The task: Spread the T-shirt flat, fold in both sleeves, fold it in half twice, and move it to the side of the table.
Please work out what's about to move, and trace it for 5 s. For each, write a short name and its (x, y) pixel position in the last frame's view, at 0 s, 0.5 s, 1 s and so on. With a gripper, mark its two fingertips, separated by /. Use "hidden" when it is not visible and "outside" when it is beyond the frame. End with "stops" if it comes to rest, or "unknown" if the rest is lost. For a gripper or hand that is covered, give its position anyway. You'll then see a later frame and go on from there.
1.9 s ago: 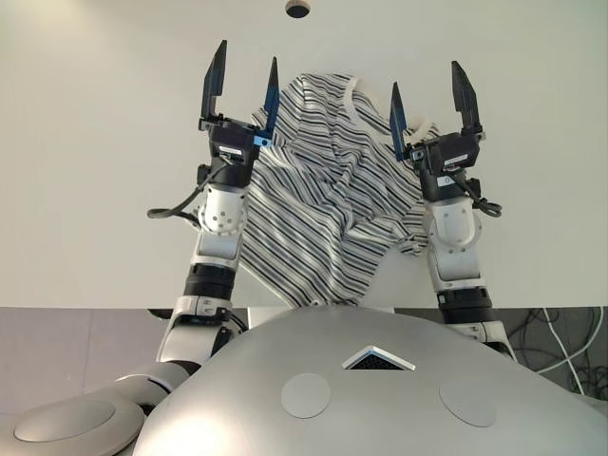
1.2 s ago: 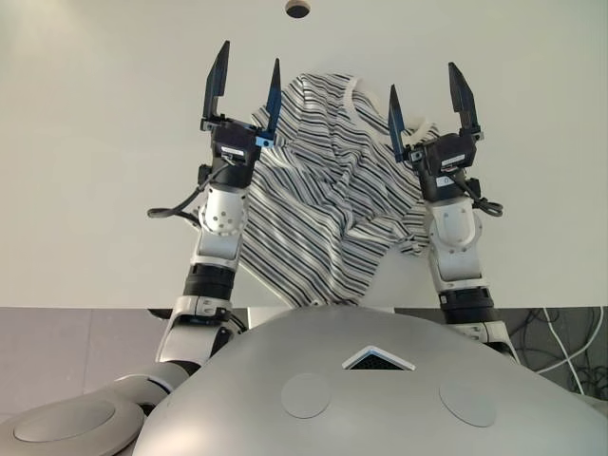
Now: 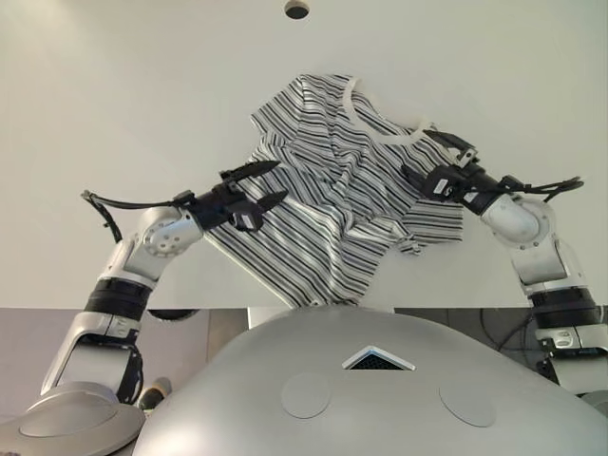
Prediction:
black and white striped T-shirt: (338, 192) (366, 157) (367, 148) (366, 149) (375, 161) (380, 168) (380, 168) (380, 168) (374, 170) (353, 167) (361, 168)
left gripper: (280, 162)/(288, 192) (292, 156)/(297, 184) (306, 141)/(315, 172) (289, 199)/(294, 229) (272, 123)/(293, 164) (253, 88)/(274, 113) (252, 102)/(257, 96) (270, 109)/(274, 104) (254, 115)/(256, 112) (229, 114)/(231, 111) (294, 111)/(295, 108)
right gripper: (402, 166)/(423, 130) (429, 91)/(449, 46) (434, 32)/(470, 0) (395, 230)/(406, 187) (428, 248)/(434, 206) (469, 194)/(494, 149) (489, 106)/(544, 57) (471, 120)/(522, 74) (464, 126)/(512, 81) (460, 126)/(509, 83) (439, 142)/(481, 99)

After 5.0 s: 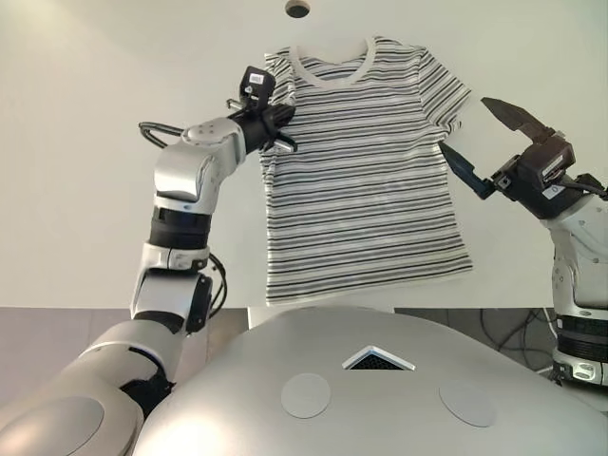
left gripper: (294, 111)/(295, 108) (340, 96)/(343, 92) (238, 4)/(252, 6) (238, 25)/(253, 29) (237, 33)/(253, 38) (238, 35)/(254, 40) (241, 38)/(257, 42) (245, 69)/(258, 74) (249, 144)/(257, 151) (252, 219)/(255, 228) (261, 269)/(259, 281)
right gripper: (439, 142)/(481, 99) (434, 152)/(473, 117) (467, 87)/(501, 79) (460, 87)/(478, 84) (461, 90)/(471, 89) (465, 93)/(471, 92) (467, 78)/(471, 77) (471, 90)/(475, 86) (480, 159)/(484, 150) (489, 228)/(492, 214) (495, 266)/(498, 248)

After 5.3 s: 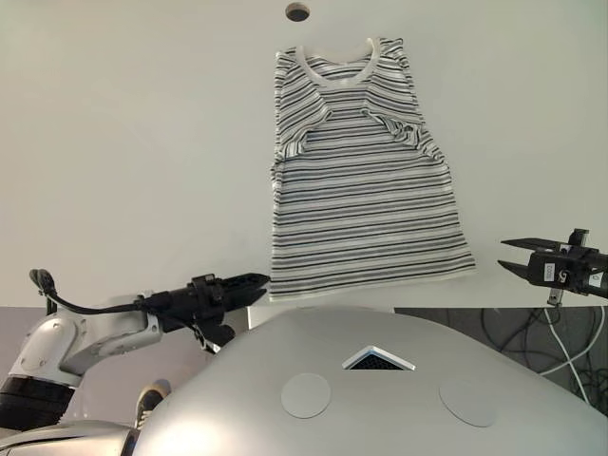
black and white striped T-shirt: (361, 174) (361, 174) (361, 174) (361, 173) (362, 173) (363, 173) (358, 170) (347, 186) (339, 179) (334, 147) (330, 122)
left gripper: (270, 277)/(266, 290) (291, 280)/(282, 294) (292, 284)/(289, 288) (291, 281)/(288, 284) (290, 278)/(288, 282) (290, 277)/(288, 281) (282, 265)/(280, 269) (263, 266)/(261, 269) (251, 216)/(250, 219) (250, 121)/(250, 125) (237, 41)/(244, 45)
right gripper: (497, 261)/(501, 241) (486, 255)/(489, 236) (487, 259)/(489, 240) (485, 252)/(484, 229) (464, 266)/(459, 241) (457, 270)/(453, 258) (447, 265)/(446, 262) (453, 268)/(451, 266) (451, 222)/(449, 219) (434, 138)/(434, 134) (418, 63)/(422, 58)

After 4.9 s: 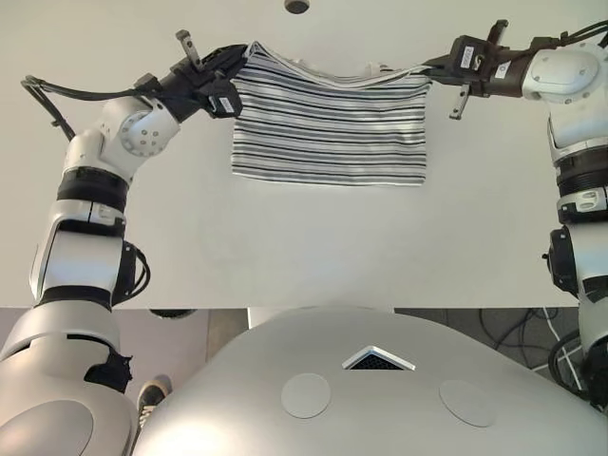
black and white striped T-shirt: (331, 122) (329, 122) (333, 122) (361, 127) (355, 138) (325, 155) (319, 159) (319, 159) (320, 160) (321, 159) (310, 167)
left gripper: (248, 46)/(249, 50) (195, 20)/(222, 22) (152, 0)/(202, 0) (151, 0)/(208, 0) (177, 11)/(225, 22) (221, 30)/(248, 58) (255, 199)/(259, 219) (291, 218)/(286, 236) (306, 223)/(303, 229) (304, 225)/(301, 230) (285, 235)/(283, 239)
right gripper: (420, 71)/(421, 66) (411, 32)/(428, 29) (408, 15)/(432, 13) (422, 93)/(428, 77) (403, 149)/(399, 129) (363, 191)/(354, 174) (480, 133)/(498, 102) (485, 127)/(505, 94) (474, 143)/(491, 111) (461, 163)/(473, 134) (417, 215)/(414, 188)

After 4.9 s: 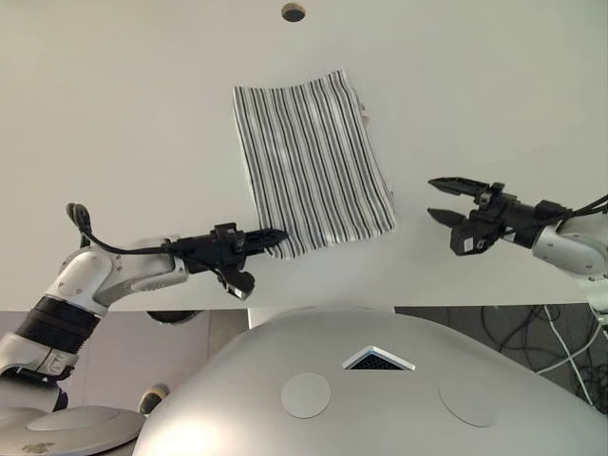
black and white striped T-shirt: (312, 165) (304, 174) (303, 174) (315, 196) (327, 217) (331, 214) (329, 194) (327, 186) (325, 180) (327, 174) (451, 138)
left gripper: (288, 234)/(286, 237) (274, 242)/(271, 246) (275, 242)/(272, 246) (285, 256)/(282, 259) (295, 269)/(291, 272) (282, 243)/(281, 248) (254, 190)/(256, 199) (212, 123)/(235, 140) (168, 51)/(214, 79) (156, 26)/(212, 59) (161, 33)/(217, 65)
right gripper: (427, 209)/(427, 181) (376, 240)/(360, 215) (365, 230)/(348, 204) (380, 237)/(369, 220) (396, 244)/(390, 237) (392, 218)/(386, 213) (376, 170)/(366, 162) (355, 184)/(346, 170) (333, 213)/(325, 193) (309, 197)/(305, 179) (429, 131)/(433, 120)

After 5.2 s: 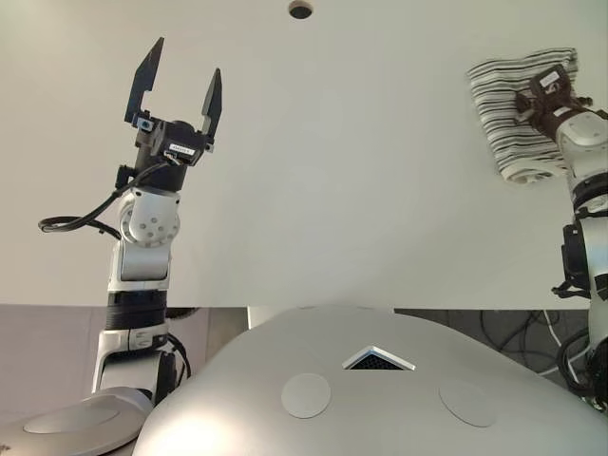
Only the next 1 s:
black and white striped T-shirt: (532, 115) (547, 114) (548, 115)
left gripper: (162, 37)/(219, 67) (139, 17)/(206, 40) (178, 38)/(244, 54)
right gripper: (517, 98)/(523, 91) (534, 39)/(558, 36) (461, 42)/(492, 38)

